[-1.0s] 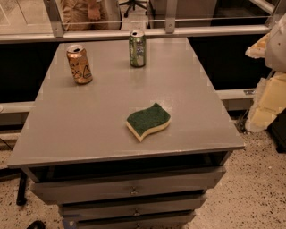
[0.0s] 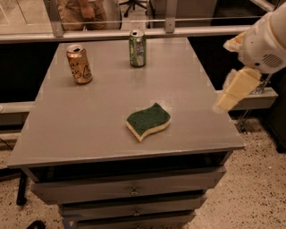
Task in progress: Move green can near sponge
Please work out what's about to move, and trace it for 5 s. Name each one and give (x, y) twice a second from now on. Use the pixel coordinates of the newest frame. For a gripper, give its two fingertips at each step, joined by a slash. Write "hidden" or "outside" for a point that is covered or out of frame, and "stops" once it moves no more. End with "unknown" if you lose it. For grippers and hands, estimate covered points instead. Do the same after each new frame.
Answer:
green soda can: (138, 49) (138, 49) (138, 49) (138, 49) (138, 49) (138, 49) (140, 48) (143, 47) (146, 46) (170, 63) (194, 81)
robot gripper: (217, 110)/(224, 46) (185, 85)/(202, 37) (161, 63)/(185, 32) (143, 55)/(166, 31) (132, 54)/(153, 34) (133, 52)/(148, 35) (135, 51)/(148, 37) (139, 49)/(149, 38) (143, 48)/(151, 40) (167, 66)/(174, 56) (192, 84)/(198, 71)

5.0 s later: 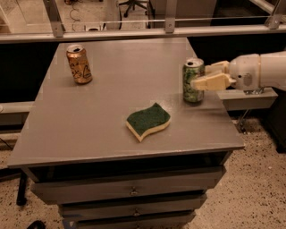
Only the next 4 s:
green soda can: (194, 81) (203, 90) (199, 95) (191, 98) (185, 103) (181, 105) stops
robot gripper: (192, 84)/(198, 71) (202, 95)/(209, 81) (199, 100)/(205, 86) (191, 104)/(198, 90) (185, 109)/(191, 94) (183, 115)/(188, 96) (189, 121)/(193, 93) (195, 128)/(199, 89) (208, 127)/(213, 85)

